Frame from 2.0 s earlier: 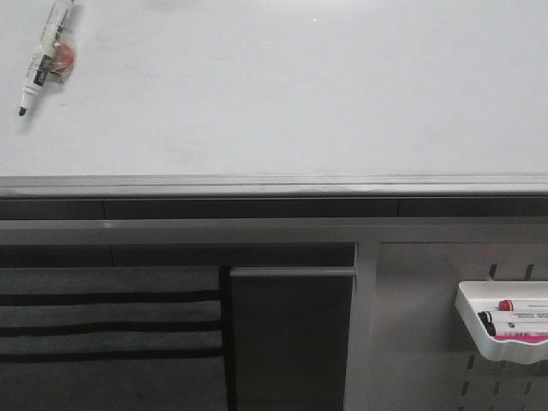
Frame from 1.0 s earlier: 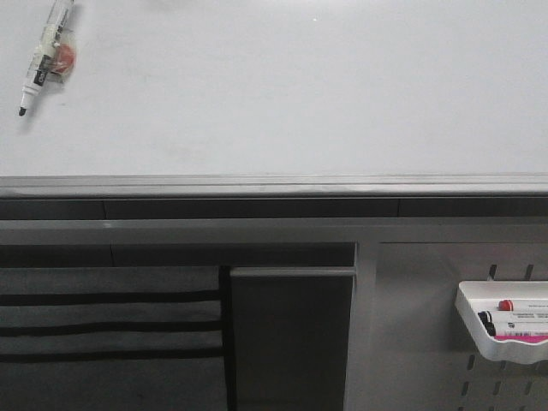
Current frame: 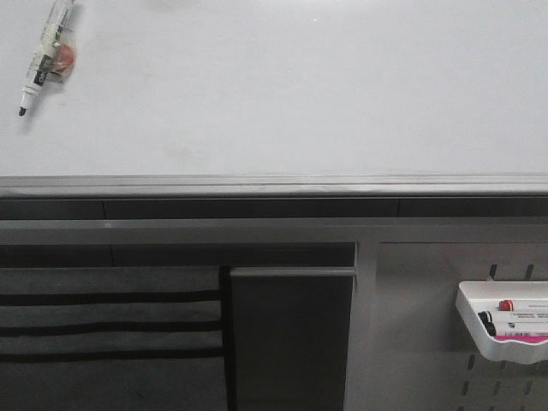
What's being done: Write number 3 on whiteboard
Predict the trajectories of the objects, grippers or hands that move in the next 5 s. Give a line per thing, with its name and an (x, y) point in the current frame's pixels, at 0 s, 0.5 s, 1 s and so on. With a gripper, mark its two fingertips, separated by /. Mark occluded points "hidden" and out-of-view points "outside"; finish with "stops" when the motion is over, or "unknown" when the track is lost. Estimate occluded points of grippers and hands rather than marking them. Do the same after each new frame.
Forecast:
whiteboard marker with taped red magnet: (48, 48) (48, 48) (48, 48) (48, 48) (48, 48) (47, 48) (48, 48) (55, 47) (56, 45) (141, 73) (141, 24)
left gripper: outside outside outside outside outside (46, 85)/(22, 29) (76, 103)/(51, 46) (56, 96)/(62, 67) (21, 122)/(14, 91) (75, 184)/(74, 127) (94, 134)/(91, 79)
right gripper: outside outside outside outside outside outside outside outside (512, 68)/(546, 60) (335, 73)/(381, 53) (189, 35)/(220, 35)

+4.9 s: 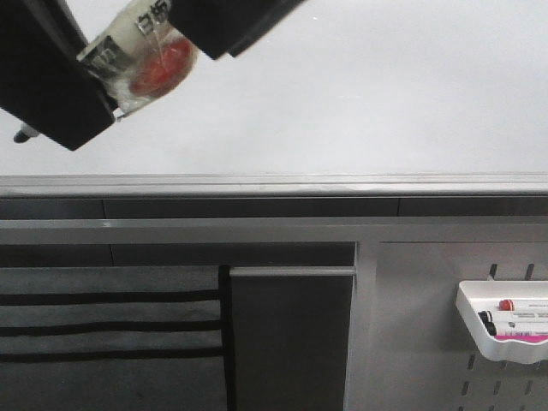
whiteboard marker with taped red magnet: (141, 24) (141, 23) (142, 24) (142, 24) (351, 15) (434, 6) (339, 0) (311, 2) (301, 16) (292, 52) (271, 109)
left gripper: (94, 134)/(91, 79) (94, 134)/(91, 79) (93, 128)/(91, 68) (93, 122)/(91, 57) outside outside outside outside outside outside outside
right gripper: (192, 41)/(224, 41) (178, 12)/(201, 9) (182, 15)/(201, 8) (185, 17)/(200, 8) (394, 9)/(407, 4) (520, 3)/(531, 2) outside outside (315, 3)/(329, 9) (303, 35)/(321, 42) (277, 91)/(295, 98)

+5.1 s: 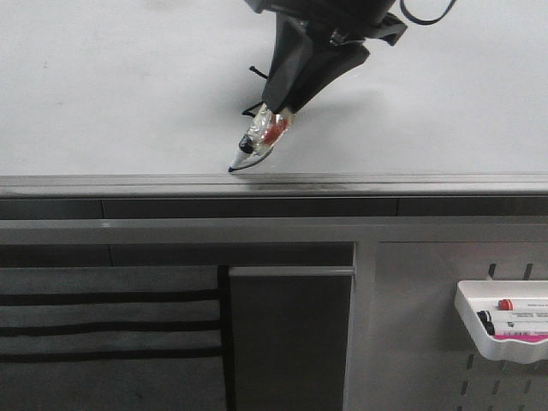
whiteboard marker with taped red magnet: (266, 121) (256, 43) (317, 25) (318, 11) (307, 0) (284, 0) (176, 5) (119, 30) (61, 54) (50, 60) (50, 61)
left gripper: outside outside (164, 99)/(176, 53) (219, 100)/(215, 51) (273, 100)/(255, 49) (255, 86)/(238, 42) (174, 46)/(159, 17) (122, 73)/(112, 41) (69, 100)/(66, 64) outside outside
right gripper: (271, 104)/(289, 110) (278, 17)/(302, 31) (367, 3)/(381, 5) outside outside outside outside outside outside outside outside

